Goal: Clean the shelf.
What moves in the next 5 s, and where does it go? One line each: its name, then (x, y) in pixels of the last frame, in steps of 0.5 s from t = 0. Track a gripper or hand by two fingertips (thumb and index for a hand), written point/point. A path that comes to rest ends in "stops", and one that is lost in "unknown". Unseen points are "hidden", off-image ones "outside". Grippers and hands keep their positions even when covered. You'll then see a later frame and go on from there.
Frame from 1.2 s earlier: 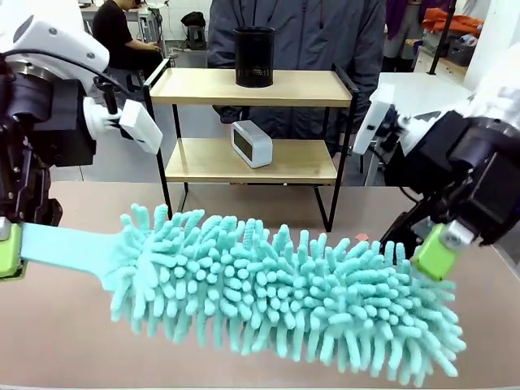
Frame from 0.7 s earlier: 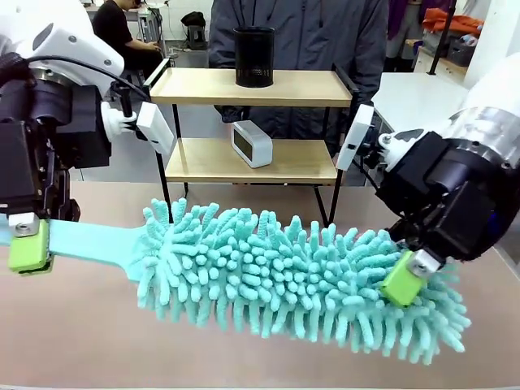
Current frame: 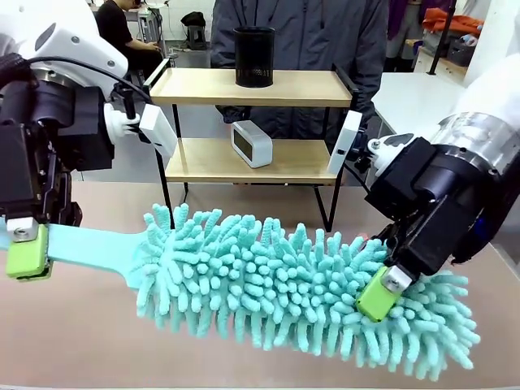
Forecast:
turquoise microfiber duster: (269, 282) (265, 285) (266, 288) (269, 290) (312, 251) (424, 133) (501, 101) (505, 163) (479, 200) stops
human hand on the right: outside outside outside outside outside outside (340, 186)/(343, 193) (357, 186)/(357, 193) (459, 160)/(430, 175) (440, 158)/(427, 165) (441, 157)/(428, 164)
robot's left gripper: (22, 276)/(30, 281) (23, 277)/(31, 282) (12, 267)/(43, 289) (7, 262)/(44, 286) outside/(26, 213) outside outside outside stops
robot's right gripper: (341, 321)/(347, 320) (344, 324)/(347, 323) (345, 327)/(350, 326) (346, 328)/(351, 326) (384, 304)/(391, 301) (499, 193)/(509, 187) outside outside (495, 225)/(497, 218) (491, 224)/(493, 217) (493, 236)/(501, 206)

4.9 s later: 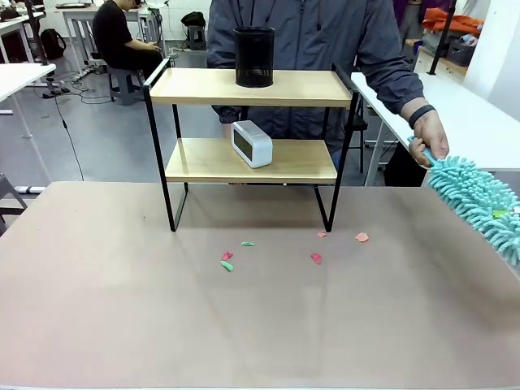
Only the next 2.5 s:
turquoise microfiber duster: (477, 197) (479, 191) (449, 144) (349, 38) (321, 13) (317, 10)
human hand on the right: (440, 158)/(427, 165) (443, 151)/(429, 158) (407, 130)/(397, 141) (335, 69)/(323, 79) (306, 53)/(298, 65) (302, 49)/(295, 62)
robot's right gripper: (492, 230)/(496, 213) (493, 233)/(500, 207) outside (482, 194)/(504, 134) (394, 195)/(402, 139) (419, 191)/(432, 133)

